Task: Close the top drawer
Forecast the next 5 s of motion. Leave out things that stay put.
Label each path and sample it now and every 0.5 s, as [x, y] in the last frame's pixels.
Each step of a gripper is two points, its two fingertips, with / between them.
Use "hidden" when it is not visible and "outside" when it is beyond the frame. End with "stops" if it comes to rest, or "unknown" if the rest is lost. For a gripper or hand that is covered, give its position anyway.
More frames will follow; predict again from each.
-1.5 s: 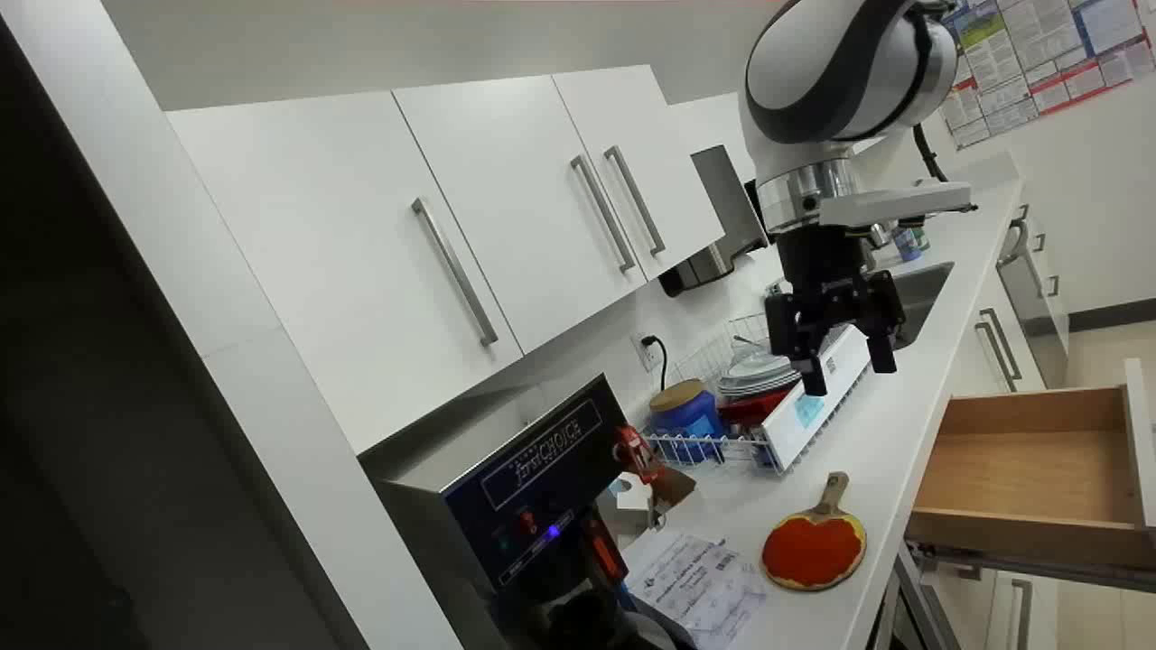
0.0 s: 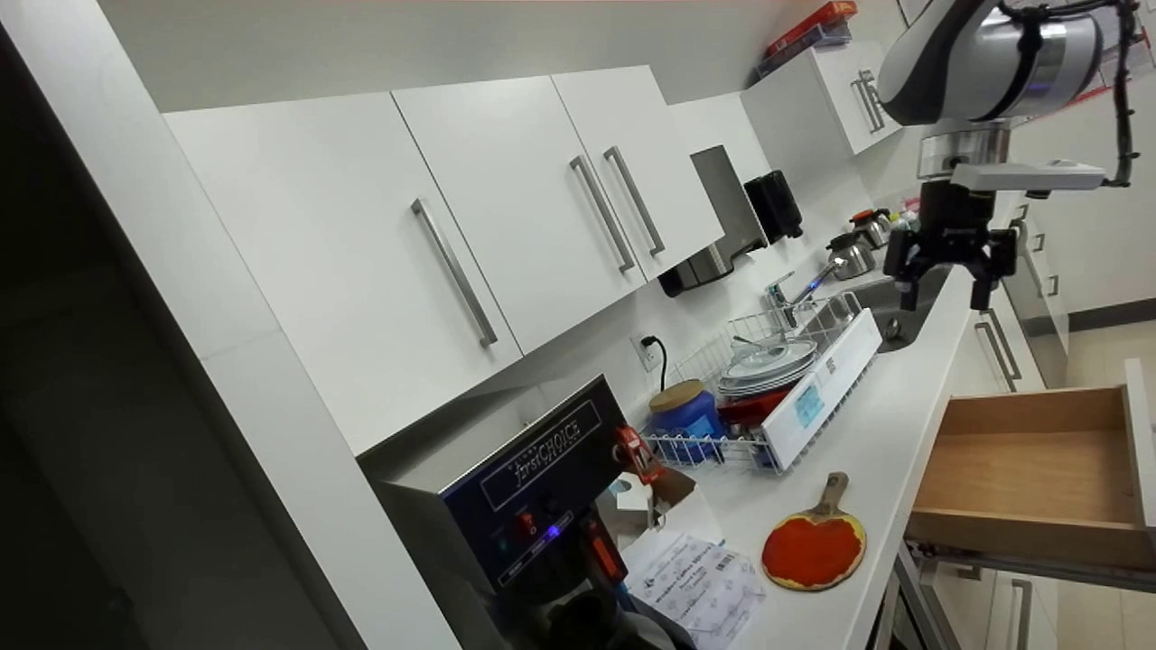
wooden drawer with white front: [1031, 478] [1031, 478] [1031, 478] [1031, 478] [1031, 478] [1031, 478] [1031, 478] [1031, 478] [1027, 478] [1002, 479] [948, 481]
gripper: [972, 309]/[909, 310] [1060, 325]/[988, 326] [1049, 314]/[976, 309] [1098, 306]/[1021, 287] [1141, 373]/[1064, 346] outside/[1120, 403] outside outside outside [1136, 426]/[1135, 426] [1076, 434]/[1076, 434]

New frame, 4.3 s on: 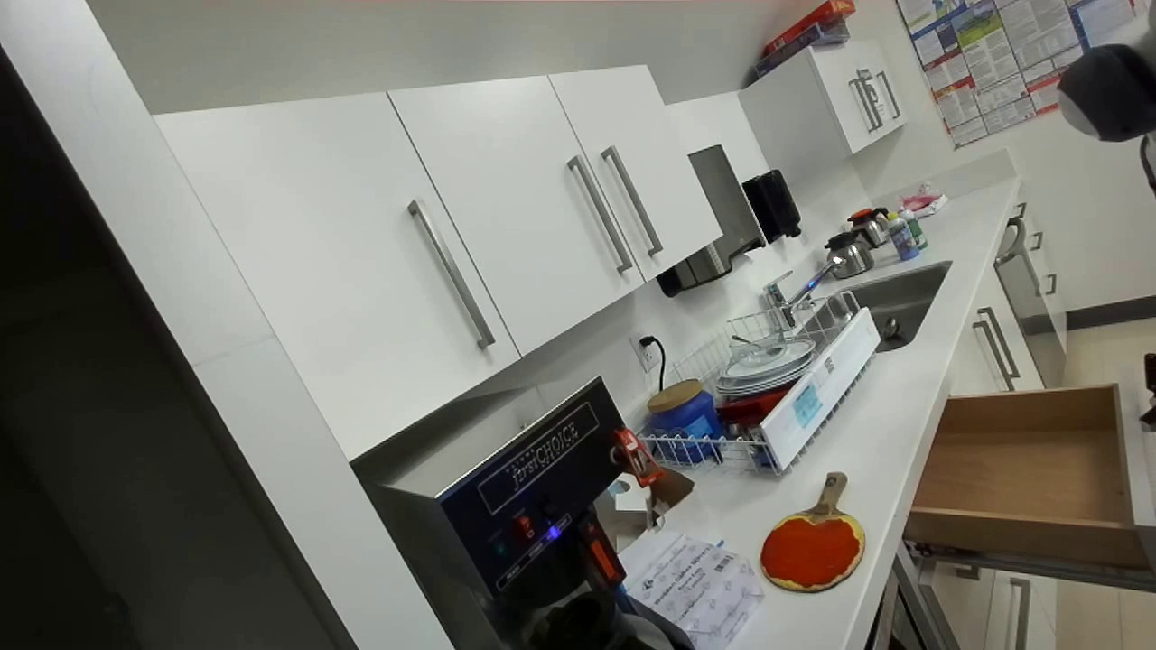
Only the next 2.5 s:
wooden drawer with white front: [1021, 478] [966, 481] [912, 483] [879, 485] [861, 486] [842, 487]
gripper: [1149, 424]/[1148, 424] [1103, 433]/[1102, 432] [1023, 436]/[1023, 435] [979, 425]/[978, 425] [957, 418]/[956, 417] [990, 437]/[990, 437]

